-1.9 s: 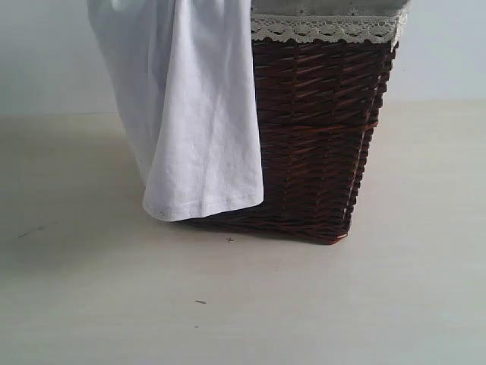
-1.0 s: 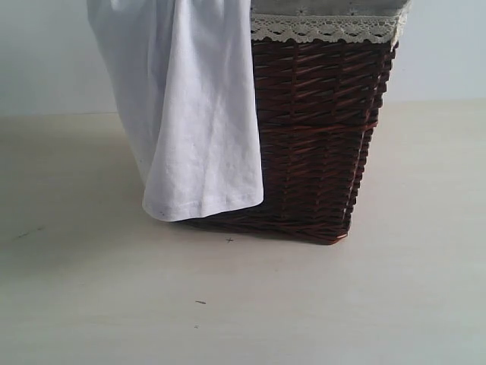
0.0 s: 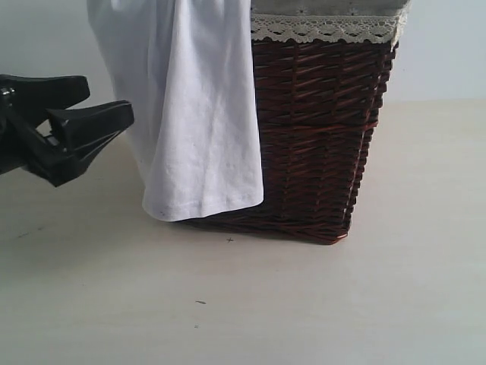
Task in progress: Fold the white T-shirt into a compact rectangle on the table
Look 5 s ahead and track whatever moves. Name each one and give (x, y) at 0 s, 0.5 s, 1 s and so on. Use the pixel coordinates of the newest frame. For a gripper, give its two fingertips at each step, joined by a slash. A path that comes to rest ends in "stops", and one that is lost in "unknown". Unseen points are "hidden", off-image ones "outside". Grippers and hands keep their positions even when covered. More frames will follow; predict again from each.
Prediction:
white T-shirt with red lettering: (186, 99) (188, 99) (187, 101) (146, 85) hidden (54, 79) (115, 198) (156, 259) (172, 244) (185, 233) (186, 259)
brown wicker basket: (260, 106) (260, 106) (273, 105) (259, 110) (216, 122) (216, 121) (217, 121) (216, 121) (229, 104) (240, 94) (238, 94)
robot's left gripper: (92, 84)/(135, 110) (118, 70)/(156, 86) (144, 53)/(145, 54) outside outside outside outside (95, 122)/(97, 123) (142, 98)/(143, 99) (178, 81)/(179, 82) (156, 90)/(157, 92)

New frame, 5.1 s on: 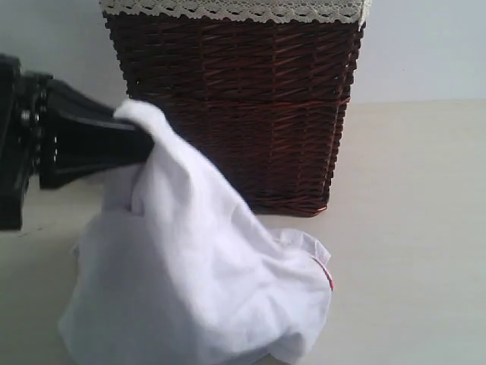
white T-shirt with red lettering: (186, 266) (216, 304) (216, 304) (211, 302) (202, 300) (154, 292) (129, 287) (103, 283) (95, 281) stops
robot's left gripper: (157, 140)/(158, 143) (232, 236)/(253, 301) (235, 225)/(270, 276) (177, 361)/outside outside outside outside (69, 282)/(93, 311) (61, 316)/(81, 350) (62, 315)/(81, 349) (64, 340)/(64, 340)

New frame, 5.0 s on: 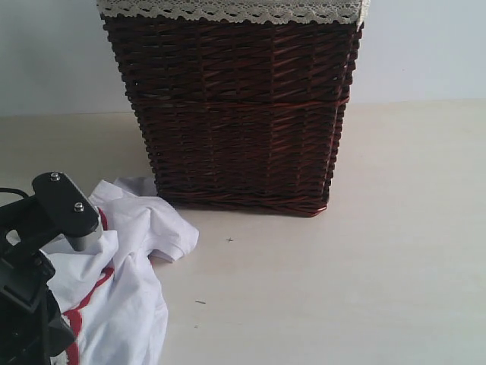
white T-shirt with red lettering: (95, 281) (95, 281) (95, 281) (95, 281) (95, 281) (95, 281) (94, 282) (112, 279) (176, 247) (176, 261) (183, 269)
robot's left gripper: (64, 340)/(64, 340) (63, 341)/(63, 342) (61, 343)/(61, 343) (61, 343)/(61, 344) (61, 343)/(61, 344) (61, 343)/(61, 344) outside outside (61, 328)/(67, 358) (59, 332)/outside (54, 331)/outside
robot's right gripper: outside outside outside (406, 193)/(406, 193) (277, 213)/(277, 213) (170, 260)/(191, 234) (211, 232)/(212, 230) (184, 191)/(186, 189) (180, 83)/(182, 81) (263, 151)/(289, 117) (299, 243)/(329, 211)

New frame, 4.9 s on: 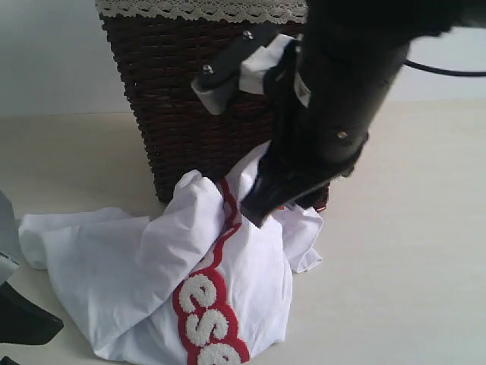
white T-shirt with red lettering: (182, 270) (184, 266) (184, 266) (186, 263) (289, 192) (306, 217) (295, 269) (292, 280) (292, 280) (283, 279) (216, 275)
robot's left gripper: (55, 331)/outside (54, 328)/outside (55, 327)/outside (55, 326)/outside (65, 302)/(85, 357) (65, 302)/(85, 357) (65, 304)/(84, 359) (80, 314)/(98, 358) (146, 255)/(179, 266) (148, 280)/(149, 280) (25, 252)/(30, 251)
robot's right gripper: (280, 200)/(310, 168) (276, 250)/(315, 235) (240, 260)/(276, 240) (254, 251)/(257, 250) (321, 54)/(325, 52) (412, 144)/(415, 141) (395, 160)/(439, 122) (353, 278)/(388, 243) (363, 261)/(398, 229) (376, 274)/(410, 240) (380, 277)/(412, 241)

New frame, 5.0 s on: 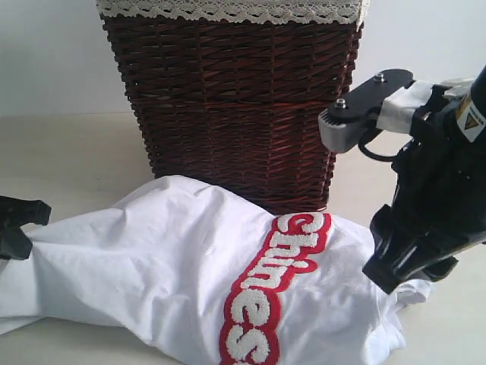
robot's left gripper: (25, 252)/(30, 251) (8, 202)/(64, 203) (28, 207)/(79, 211) (60, 229)/(105, 240) (148, 311)/outside (202, 349)/outside (209, 347)/(210, 354) (163, 216)/(189, 248) (134, 180)/(158, 214) (255, 267)/(270, 296) (163, 312)/outside
robot's right gripper: (380, 277)/(412, 241) (425, 327)/(437, 280) (401, 288)/(414, 256) (418, 218)/(418, 218) (414, 179)/(414, 179) (395, 145)/(395, 145) (392, 146)/(392, 146) stops

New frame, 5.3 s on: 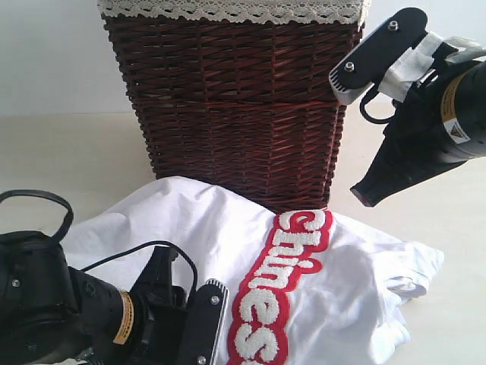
white T-shirt with red lettering: (222, 274) (220, 274) (216, 269) (213, 269) (213, 274) (213, 274) (213, 273) stops
robot's left gripper: (187, 320)/outside (191, 351)/(191, 353) (193, 281)/(192, 283) (124, 194)/(156, 223) (116, 153)/(159, 173) (182, 307)/(219, 343) (246, 292)/(272, 314) (299, 222)/(332, 245) (271, 241)/(299, 278) (232, 319)/(233, 352) (282, 221)/(295, 259)

